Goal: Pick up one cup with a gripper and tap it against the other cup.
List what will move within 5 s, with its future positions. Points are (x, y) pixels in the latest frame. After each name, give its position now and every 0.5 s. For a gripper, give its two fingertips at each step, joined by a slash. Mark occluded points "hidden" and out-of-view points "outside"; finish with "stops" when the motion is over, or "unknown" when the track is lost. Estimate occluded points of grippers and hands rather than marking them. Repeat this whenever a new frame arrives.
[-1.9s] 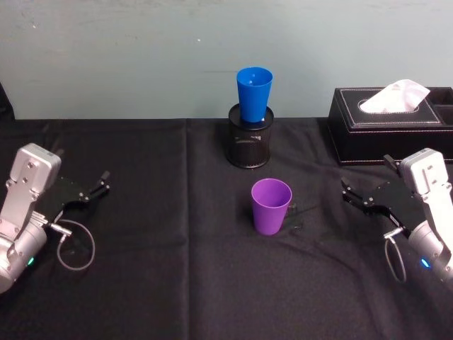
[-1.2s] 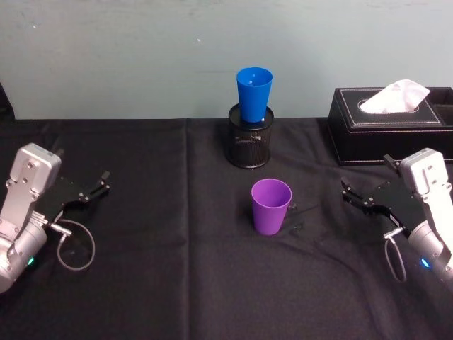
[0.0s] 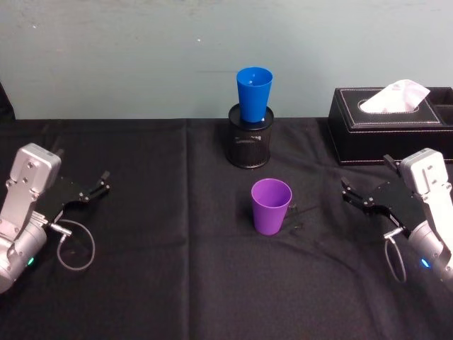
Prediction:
purple plastic cup: (270, 205) (270, 205) (270, 205) (270, 205) (270, 205) (268, 204) (267, 203) (267, 203) (267, 203) (266, 203) (270, 182)
robot's right gripper: (345, 180)/(386, 159) (345, 176)/(386, 154) (329, 181)/(368, 157) (288, 229)/(317, 202) (267, 229)/(295, 201) (254, 215)/(282, 188) (247, 207)/(275, 181) (247, 204)/(275, 178) (249, 201)/(271, 180) (250, 200)/(271, 181) (252, 179)/(273, 159)

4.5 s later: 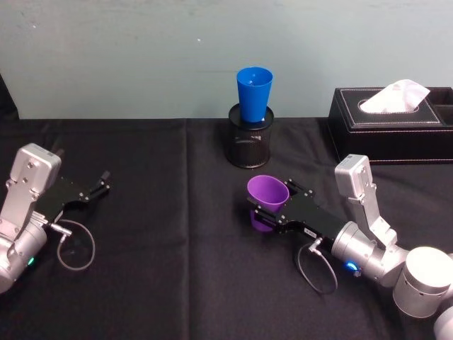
purple plastic cup: (266, 203) (270, 182) (270, 154) (270, 144) (270, 144) (270, 144) (270, 144) (270, 144) (270, 144) (269, 145) (265, 144)
robot's right gripper: (250, 200)/(271, 181) (252, 179)/(273, 159) (251, 148)/(273, 129) (250, 140)/(273, 120) stops

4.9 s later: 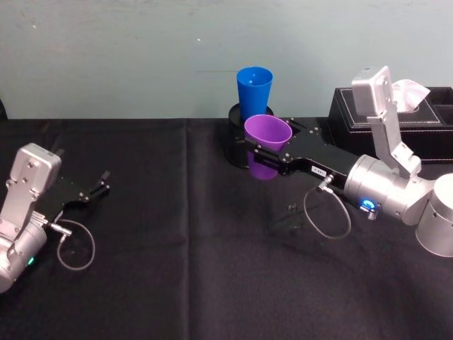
purple plastic cup: (266, 146) (263, 135) (260, 124) (261, 113) (261, 110) (260, 107) stops
robot's right gripper: (248, 142)/(270, 122) (244, 133)/(266, 115) (244, 115)/(267, 101) (243, 105)/(266, 92) (242, 96)/(265, 84) stops

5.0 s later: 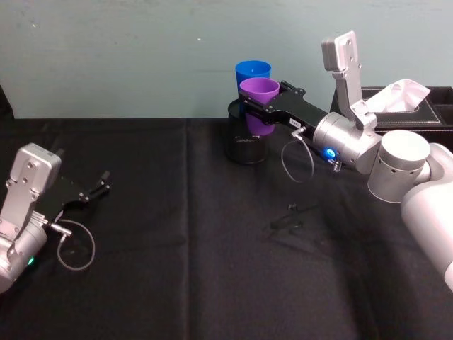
purple plastic cup: (260, 106) (260, 106) (260, 106) (260, 115) (263, 141) (263, 172) (260, 200) (260, 203) (259, 205) stops
robot's right gripper: (242, 95)/(264, 83) (242, 95)/(264, 83) (242, 95)/(264, 83) (241, 104)/(264, 90) (245, 130)/(267, 115) (246, 176)/(266, 157) (243, 196)/(261, 176) (241, 201)/(259, 181) (241, 201)/(261, 180) (239, 204)/(264, 177) (239, 200)/(265, 171)

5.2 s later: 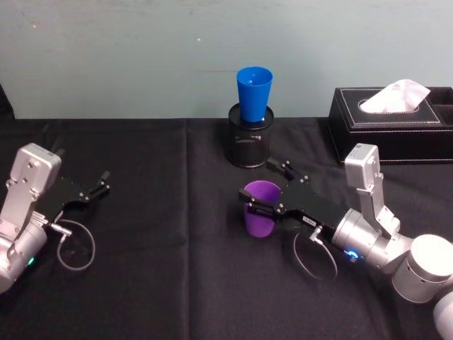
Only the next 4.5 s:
robot's right gripper: (241, 191)/(268, 162) (266, 144)/(301, 123) (295, 141)/(335, 128) (304, 144)/(345, 133) stops

